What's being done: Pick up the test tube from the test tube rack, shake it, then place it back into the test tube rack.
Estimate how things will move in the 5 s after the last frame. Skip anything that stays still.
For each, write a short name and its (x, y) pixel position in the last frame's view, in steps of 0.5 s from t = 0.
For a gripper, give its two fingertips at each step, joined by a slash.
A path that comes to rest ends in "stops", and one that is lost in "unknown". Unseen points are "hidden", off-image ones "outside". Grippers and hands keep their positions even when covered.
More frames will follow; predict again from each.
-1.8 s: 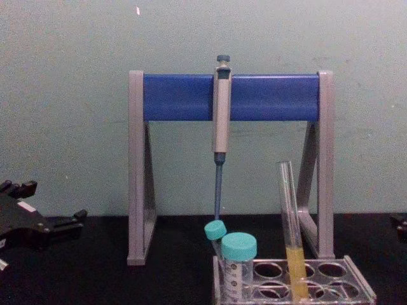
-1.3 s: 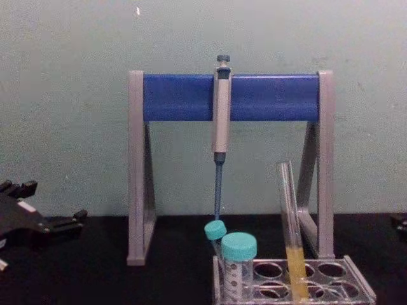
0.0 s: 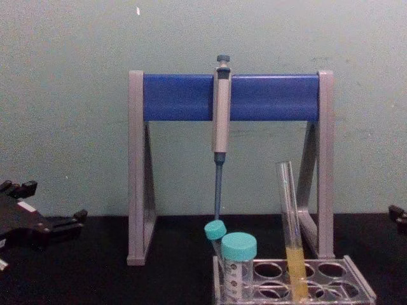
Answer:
glass test tube with yellow liquid: (293, 236) (293, 236) (293, 236) (293, 236) (293, 236) (293, 236) (293, 236) (293, 236) (296, 235) (298, 234) (300, 230)
robot's right gripper: (393, 209)/outside (363, 181)/outside (323, 183)/(361, 159) (285, 193)/(320, 173) (271, 202)/(305, 183) (267, 206)/(302, 188) (268, 206)/(303, 187) (272, 203)/(297, 190) (282, 199)/(291, 194) stops

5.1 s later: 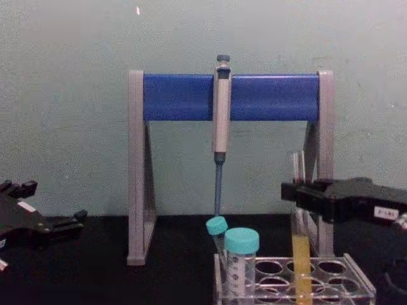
glass test tube with yellow liquid: (301, 229) (305, 192) (323, 146) (305, 145) (301, 156) (363, 157) (341, 147) (333, 151) (360, 152) (335, 136) (311, 136)
robot's right gripper: (286, 188)/(295, 184) (295, 148)/(303, 145) (315, 105)/(324, 102) (294, 105)/(303, 102) (291, 109)/(298, 105) (354, 117)/(361, 113) (335, 105)/(345, 102) (298, 97)/(306, 94) (352, 106)/(359, 102) (325, 94)/(335, 90) (294, 89)/(302, 86)

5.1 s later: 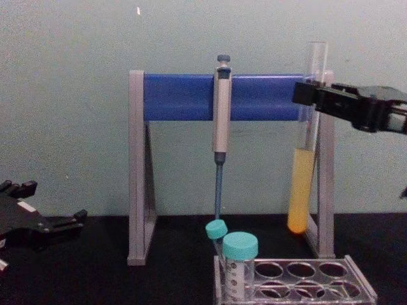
glass test tube with yellow liquid: (307, 137) (359, 139) (331, 123) (317, 132) (335, 142) (317, 159) (308, 180) (303, 200) (301, 217) (298, 228) (297, 233)
robot's right gripper: (298, 90)/(305, 87) (346, 94)/(353, 90) (326, 77)/(335, 74) (299, 83)/(306, 81) (327, 92)/(334, 89) (305, 118)/(313, 114) (297, 137)/(304, 133) (290, 160)/(298, 155) (287, 176)/(295, 171) (285, 188)/(292, 182) (282, 197)/(289, 192)

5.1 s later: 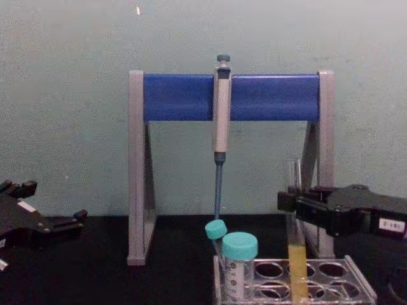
robot's right gripper: (282, 198)/(289, 193) (282, 200)/(289, 195) (280, 200)/(290, 193) (272, 205)/(295, 188) (270, 206)/(299, 185) (305, 139)/(341, 123) (366, 156)/outside (365, 230)/outside stops

